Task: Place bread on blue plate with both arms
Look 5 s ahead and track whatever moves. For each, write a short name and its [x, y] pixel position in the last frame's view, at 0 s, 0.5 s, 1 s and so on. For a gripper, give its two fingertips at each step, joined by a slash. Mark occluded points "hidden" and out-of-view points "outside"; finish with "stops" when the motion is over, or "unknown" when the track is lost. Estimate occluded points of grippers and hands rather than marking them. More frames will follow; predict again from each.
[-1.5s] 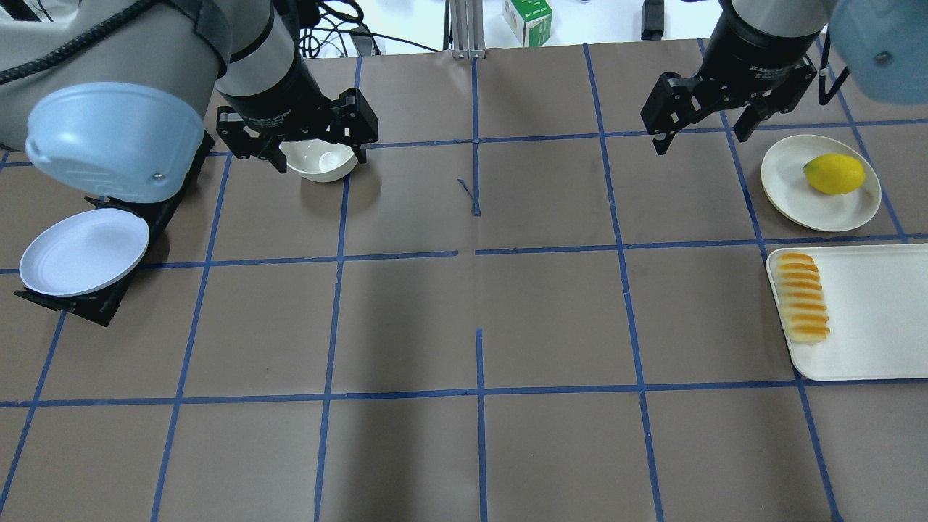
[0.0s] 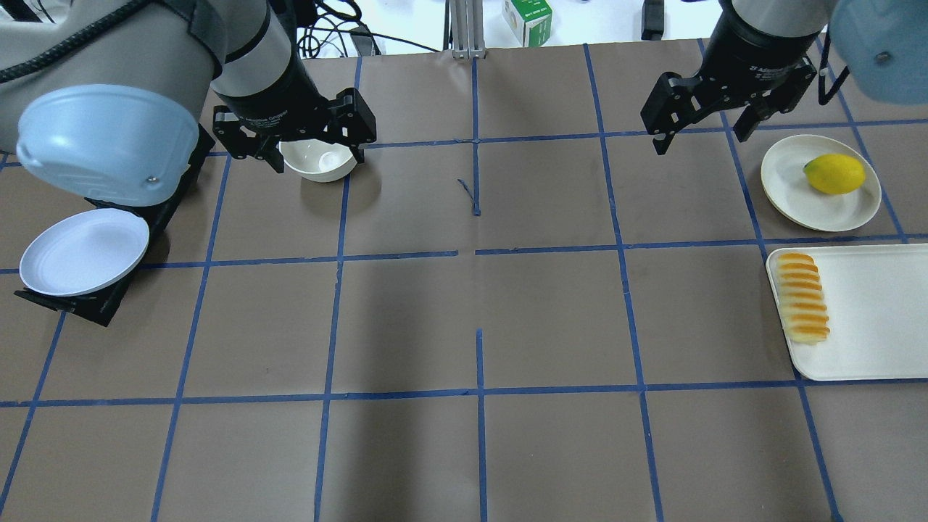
robot's left gripper: [286, 166]/[359, 156] [283, 169]/[357, 158] [282, 170]/[356, 160] [282, 171]/[356, 160] [274, 174]/[349, 164] [273, 174]/[348, 165] [254, 160]/[329, 147] [120, 148]/[191, 120] outside/[43, 175] outside/[24, 235] outside/[18, 239]

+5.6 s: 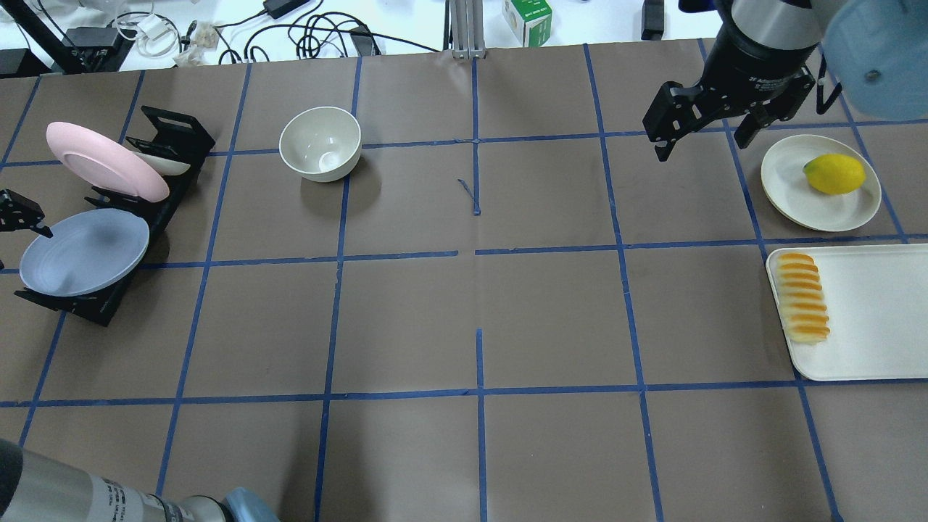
blue plate: [84, 252] [84, 252] [84, 252] [82, 253] [77, 255] [61, 261] [76, 261] [206, 246] [336, 230] [444, 248] [477, 259]
robot's left gripper: [0, 264]/[47, 233] [15, 267]/[49, 245] [18, 271]/[45, 254] [26, 269]/[40, 261] [19, 279]/[19, 279] outside outside [56, 262]/[56, 262] [260, 228]/[260, 228] [401, 247]/[401, 247] [422, 253]/[432, 252]
robot's right gripper: [662, 154]/[736, 143] [662, 154]/[735, 143] [661, 154]/[735, 143] [661, 154]/[734, 143] [662, 154]/[735, 143] [662, 153]/[736, 143] [668, 150]/[742, 140] [678, 149]/[752, 139] [749, 150]/[825, 144] [765, 230]/[831, 230] [778, 277]/[838, 281]

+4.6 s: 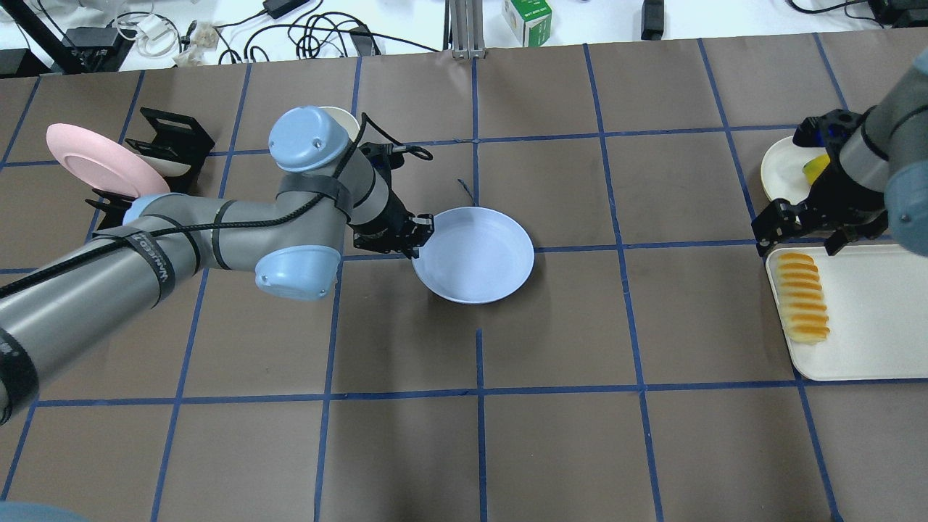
ridged golden bread: [802, 296] [802, 296] [802, 296] [802, 297] [805, 286] [769, 264] [664, 228] [539, 238] [478, 255] [486, 256] [489, 254]
robot's left gripper: [416, 252]/[416, 252] [419, 250]/[436, 247] [392, 207]/[444, 196] [320, 179]/[390, 170] [265, 174]/[345, 168] [246, 173]/[327, 170] [248, 179]/[327, 176] [241, 171]/[317, 165] [240, 163]/[314, 156] stops
robot's right gripper: [763, 250]/[827, 250] [779, 280]/[839, 285] [766, 281]/[821, 288] [773, 287]/[809, 291] [794, 278]/[804, 279] [781, 252]/[789, 252] [657, 211]/[663, 211] [527, 218]/[533, 219] [474, 236]/[480, 237] [484, 241]/[512, 243] [488, 204]/[541, 209]

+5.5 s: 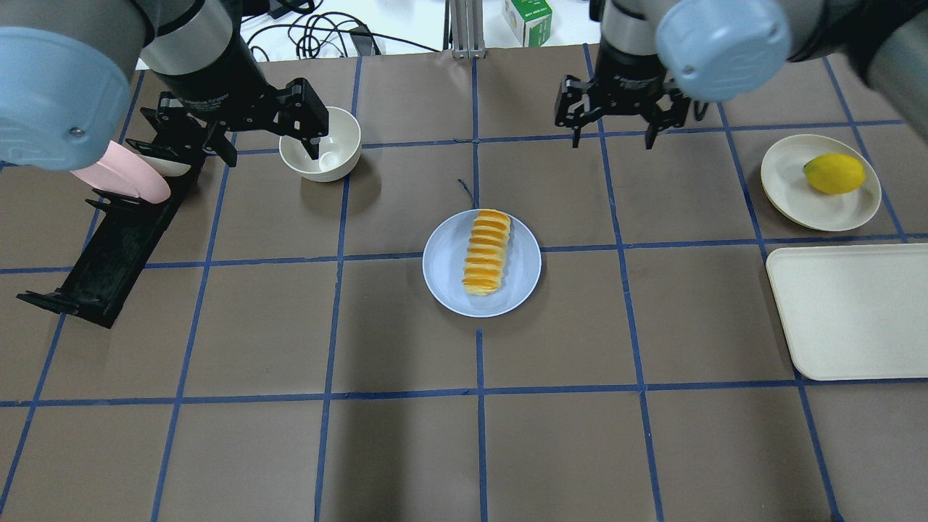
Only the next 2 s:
robot's right gripper: [575, 145]/[641, 147] [635, 132]/[711, 132] [640, 119]/[714, 117] [633, 122]/[706, 122] [631, 122]/[704, 121]

